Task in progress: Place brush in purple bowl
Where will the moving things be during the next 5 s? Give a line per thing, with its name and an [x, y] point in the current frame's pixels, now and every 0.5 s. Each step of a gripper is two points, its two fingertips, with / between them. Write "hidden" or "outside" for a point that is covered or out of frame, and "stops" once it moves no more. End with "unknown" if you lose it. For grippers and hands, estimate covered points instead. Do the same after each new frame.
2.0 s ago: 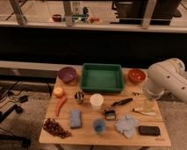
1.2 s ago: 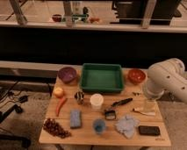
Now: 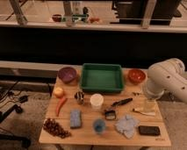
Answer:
black-handled brush: [116, 108] [116, 108] [116, 108] [116, 108] [116, 108] [116, 108] [116, 108] [115, 107] [113, 106] [111, 105] [111, 104]
white cup: [97, 102] [97, 102] [97, 102] [97, 102] [97, 102] [97, 102] [97, 102] [96, 102] [95, 101] [94, 101] [93, 100]
robot's right gripper: [146, 110]/[141, 88] [144, 111]/[138, 90] [137, 109]/[131, 89] [134, 109]/[129, 91] [129, 109]/[125, 92] [128, 109]/[125, 94] [129, 108]/[127, 93] [130, 109]/[127, 94] [128, 105]/[127, 98] [126, 102]/[125, 99] [125, 98]/[125, 95]

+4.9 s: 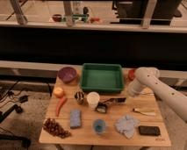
black-handled brush: [110, 104] [115, 100] [123, 94] [117, 94] [109, 93] [93, 86] [84, 76] [82, 70] [83, 71] [72, 67] [67, 64]
robot's right gripper: [125, 100]/[125, 97] [129, 92]/[128, 89] [132, 85]/[130, 82] [125, 84]/[123, 81] [114, 85]/[112, 81] [94, 81]/[92, 77] [85, 62]/[83, 58] [85, 60]/[82, 56] [84, 60]/[82, 56] [73, 58]/[70, 55] [68, 55]/[66, 52]

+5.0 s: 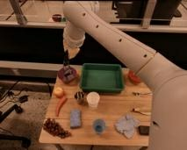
black-handled brush: [67, 64] [62, 62] [61, 62] [60, 62] [60, 62] [60, 63] [63, 64] [64, 65] [65, 66] [65, 67] [64, 68]
robot's right gripper: [68, 55]/[66, 52] [63, 53]/[61, 50] [59, 50]/[57, 47] [59, 51]/[56, 49] [58, 53]/[55, 50] [59, 53]/[57, 51] [62, 55]/[59, 52] [63, 56]/[61, 54] [64, 58]/[62, 55] [64, 58]/[62, 56] [63, 59]/[61, 57]

